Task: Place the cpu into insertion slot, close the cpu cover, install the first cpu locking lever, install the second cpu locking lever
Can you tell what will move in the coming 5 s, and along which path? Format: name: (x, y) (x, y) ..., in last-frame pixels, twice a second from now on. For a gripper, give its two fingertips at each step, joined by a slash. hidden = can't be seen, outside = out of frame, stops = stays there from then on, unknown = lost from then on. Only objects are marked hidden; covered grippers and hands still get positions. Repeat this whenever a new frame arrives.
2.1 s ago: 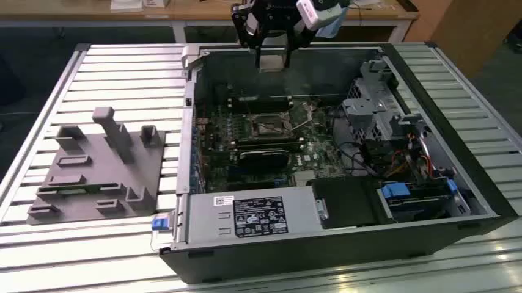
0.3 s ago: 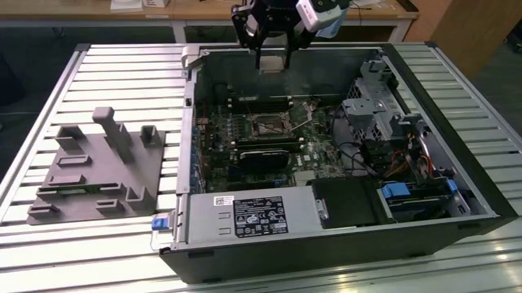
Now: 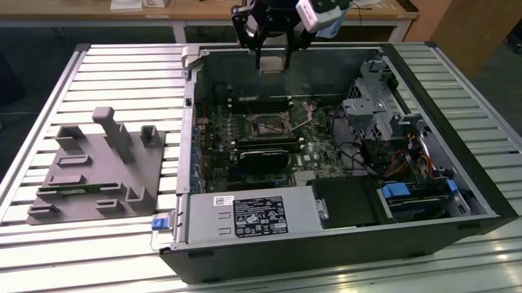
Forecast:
square silver CPU: (272, 63) (272, 65) (272, 66) (272, 68) (271, 69) (271, 70) (271, 72) (271, 73) (271, 76) (270, 78) (270, 81)
gripper: (284, 73)/(260, 73) (284, 74)/(260, 74) (283, 75)/(260, 75) (283, 76)/(260, 76) (283, 77)/(260, 78) (283, 79)/(260, 79) (283, 80)/(259, 80) (283, 81)/(259, 82) (282, 83)/(259, 83) (282, 84)/(259, 85) (282, 88)/(259, 88)

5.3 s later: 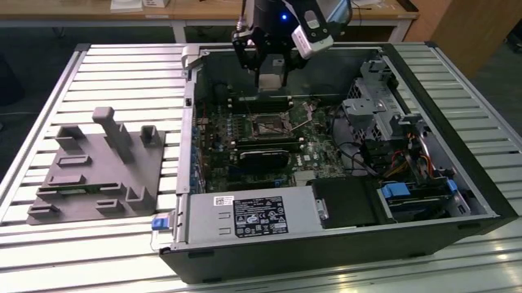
square silver CPU: (270, 82) (270, 86) (270, 89) (269, 92) (270, 94) (270, 97) (271, 99) (272, 103) (273, 105) stops
gripper: (281, 90)/(259, 90) (281, 93)/(259, 94) (281, 97)/(259, 97) (280, 100)/(259, 100) (280, 103)/(259, 103) (281, 104)/(260, 104) (281, 106)/(261, 106) (283, 108)/(262, 109) (284, 110)/(264, 111) stops

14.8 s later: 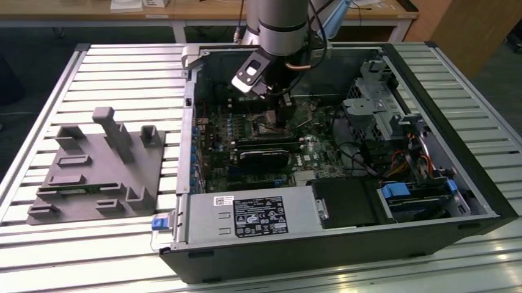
gripper: (281, 130)/(275, 116) (279, 131)/(273, 117) (275, 133)/(270, 119) (274, 133)/(269, 119) (274, 134)/(269, 120) stops

